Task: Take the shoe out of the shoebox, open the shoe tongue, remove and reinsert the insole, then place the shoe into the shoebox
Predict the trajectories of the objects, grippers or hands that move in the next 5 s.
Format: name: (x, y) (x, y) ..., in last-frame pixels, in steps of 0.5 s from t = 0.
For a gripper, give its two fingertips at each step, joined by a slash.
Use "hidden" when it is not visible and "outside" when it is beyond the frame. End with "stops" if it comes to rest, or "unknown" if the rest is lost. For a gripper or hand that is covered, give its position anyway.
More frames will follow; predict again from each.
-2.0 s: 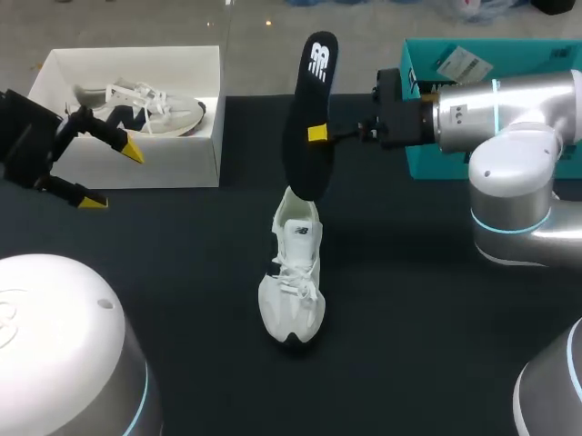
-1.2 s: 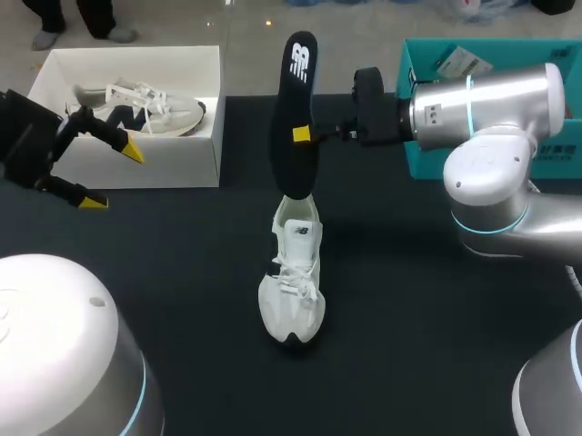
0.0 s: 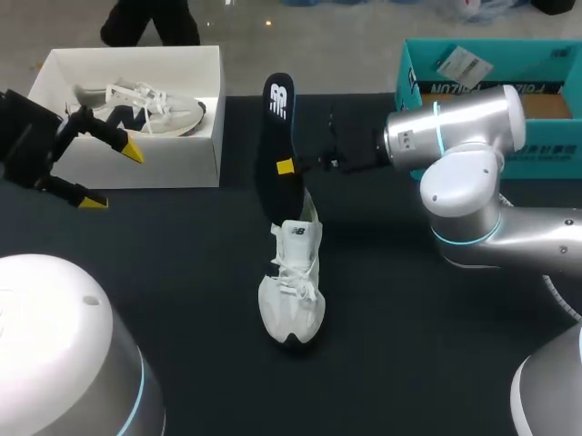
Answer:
black insole: (278, 153) (276, 149) (293, 147) (309, 145) (312, 151) (297, 134) (299, 142) (300, 151) (300, 175) (300, 189) (300, 188)
robot's right gripper: (278, 169)/(279, 169) (275, 163)/(276, 163) (282, 151)/(283, 151) (308, 161)/(309, 161) (311, 167)/(312, 167) (295, 149)/(296, 149) (297, 151)/(297, 151) (299, 167)/(299, 166) (298, 191)/(299, 190) (298, 201)/(300, 200) (293, 182)/(300, 177)

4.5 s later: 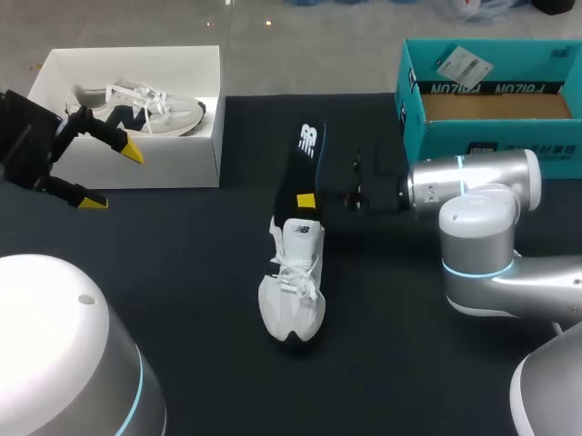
black insole: (300, 189) (300, 188) (299, 193) (299, 200) (298, 206) (298, 217) (298, 225) (297, 235) (297, 245) (297, 251) (297, 257)
robot's right gripper: (298, 201)/(300, 200) (293, 182)/(300, 177) (299, 200)/(300, 200) (299, 212)/(301, 210) (297, 193)/(297, 192) (299, 216)/(300, 216) (294, 193)/(298, 189) (296, 210)/(297, 210) (293, 207)/(298, 203) (294, 200)/(295, 200) (294, 219)/(295, 218)

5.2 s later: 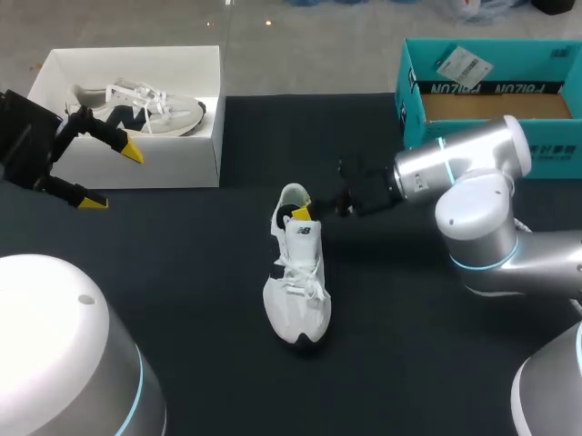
robot's right gripper: (294, 218)/(294, 218) (292, 209)/(296, 205) (294, 218)/(294, 218) (291, 218)/(294, 214) (287, 214)/(299, 199) (291, 202)/(300, 194) (301, 196)/(301, 196) (296, 196)/(296, 196) (293, 205)/(293, 205) (298, 213)/(298, 213) (291, 222)/(291, 222)

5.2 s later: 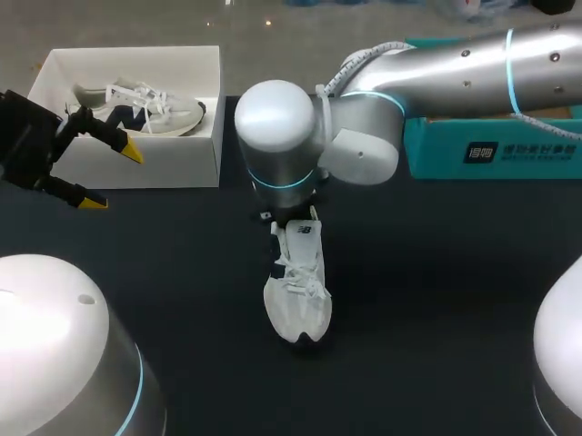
robot's right gripper: (291, 228)/(291, 228) (295, 218)/(295, 218) (297, 225)/(297, 225) (295, 223)/(295, 223) (301, 224)/(301, 224) (297, 229)/(297, 229) (300, 222)/(300, 222) (302, 222)/(302, 222) (310, 223)/(310, 223) (296, 233)/(296, 233) (287, 237)/(312, 237)

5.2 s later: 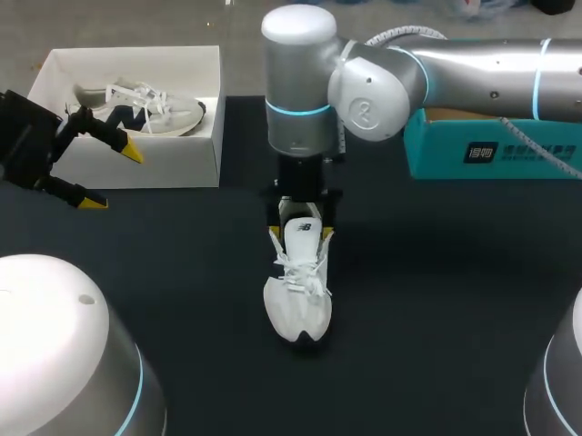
robot's right gripper: (281, 237)/(320, 238) (280, 236)/(327, 238) (290, 232)/(325, 234) (312, 240)/(313, 240) (304, 236)/(304, 236) (302, 249)/(302, 249) (290, 235)/(290, 235) (297, 234)/(297, 234) (304, 208)/(304, 208) (293, 193)/(293, 193) (291, 193)/(291, 193)

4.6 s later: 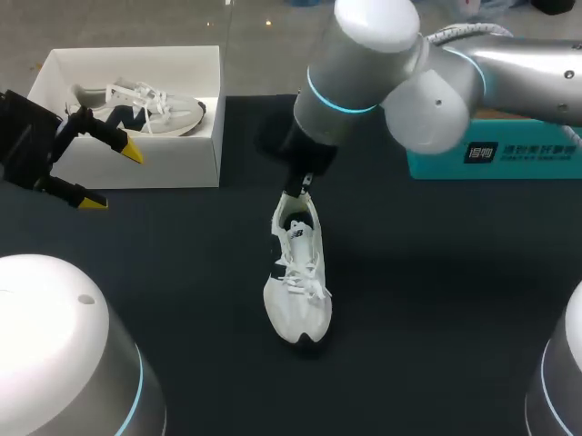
black insole: (298, 269) (298, 269) (298, 269) (298, 269) (297, 269) (295, 270) (294, 271) (306, 225) (318, 180) (325, 153) (326, 155)
white sneaker: (297, 269) (297, 269) (297, 269) (297, 269) (296, 270) (294, 271) (293, 272) (305, 225) (317, 179) (325, 152) (326, 154)
robot's right gripper: (289, 194)/(289, 194) (293, 187)/(293, 187) (297, 189)/(299, 165) (289, 210)/(291, 174) (293, 209)/(293, 173) (296, 212)/(296, 190) (297, 209)/(298, 204) (303, 168)/(304, 163) (323, 110)/(323, 105) (323, 86)/(323, 80) (330, 85)/(330, 79)

